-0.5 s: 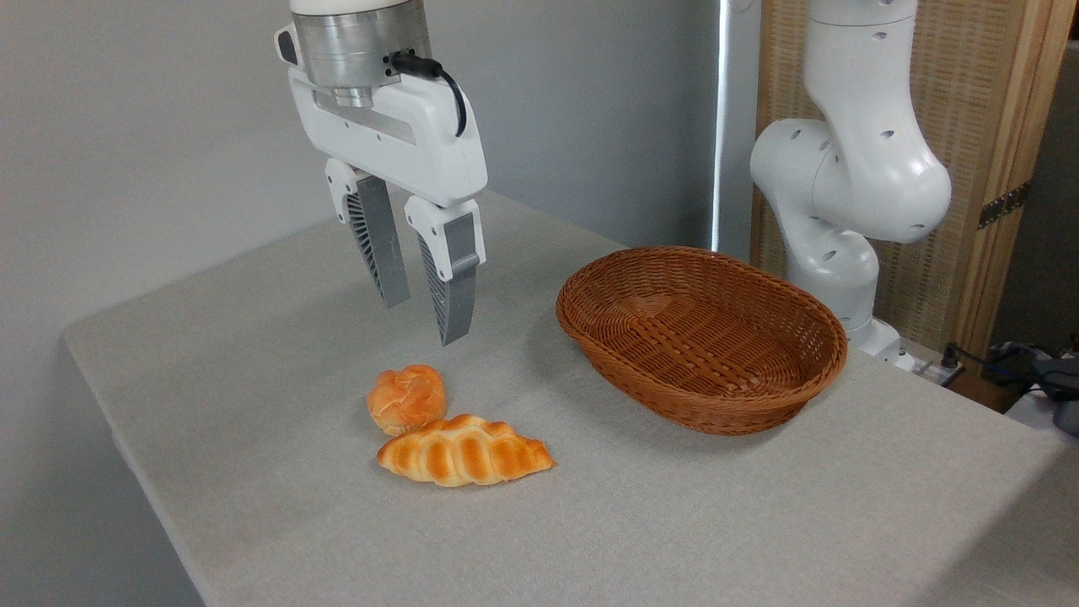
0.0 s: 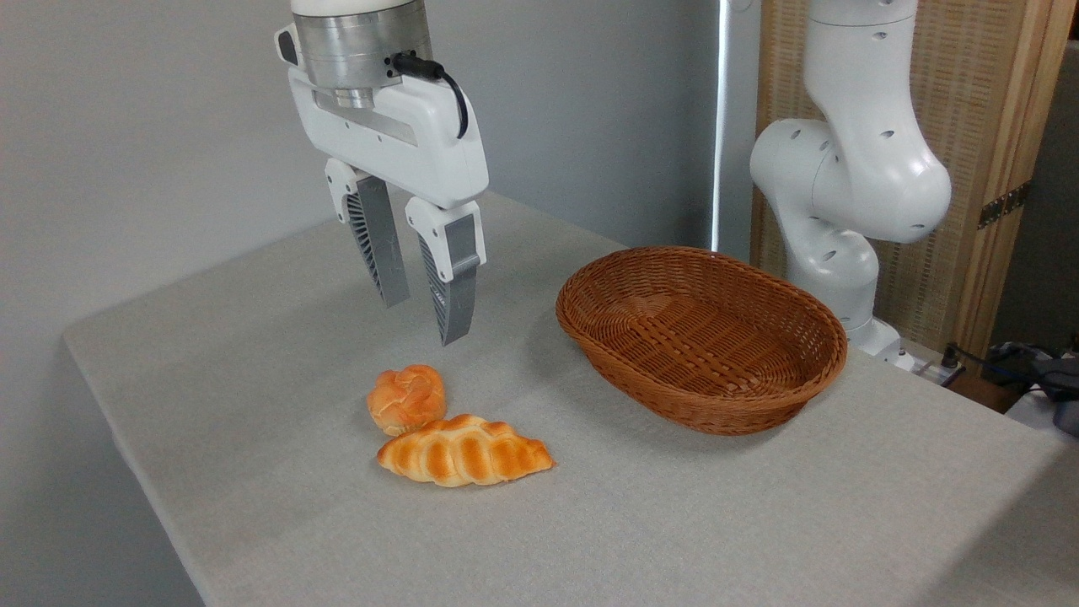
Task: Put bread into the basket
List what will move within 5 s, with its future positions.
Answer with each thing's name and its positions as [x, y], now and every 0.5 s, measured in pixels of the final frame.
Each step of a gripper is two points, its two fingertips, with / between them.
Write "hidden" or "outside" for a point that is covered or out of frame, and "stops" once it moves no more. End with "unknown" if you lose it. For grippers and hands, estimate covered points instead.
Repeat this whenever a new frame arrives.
round bread roll: [406, 400] [406, 400] [406, 400] [406, 400] [406, 400] [406, 401] [402, 403] [399, 401] [419, 383] [522, 290] [600, 247]
robot gripper: [398, 303]/[455, 341] [399, 312]/[448, 350] [401, 320]/[441, 359] [408, 336]/[440, 375] [410, 351]/[437, 392] [404, 360]/[430, 401] [396, 378]/[419, 417] [395, 383]/[416, 419] [419, 370]/[434, 392] [519, 274]/[539, 297] [596, 231]/[617, 254]

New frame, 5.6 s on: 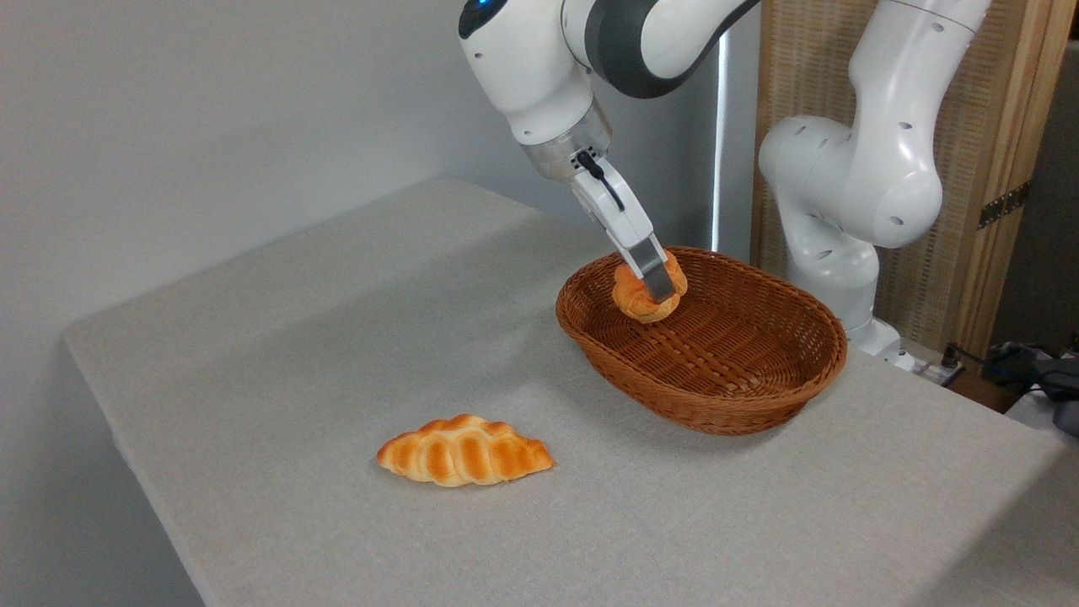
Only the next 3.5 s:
robot gripper: [649, 278]/[664, 298] [647, 270]/[664, 302] [557, 248]/[583, 284] [466, 227]/[502, 267] [376, 206]/[421, 250] [385, 217]/[434, 258] [394, 228]/[446, 266] [403, 239]/[459, 275]

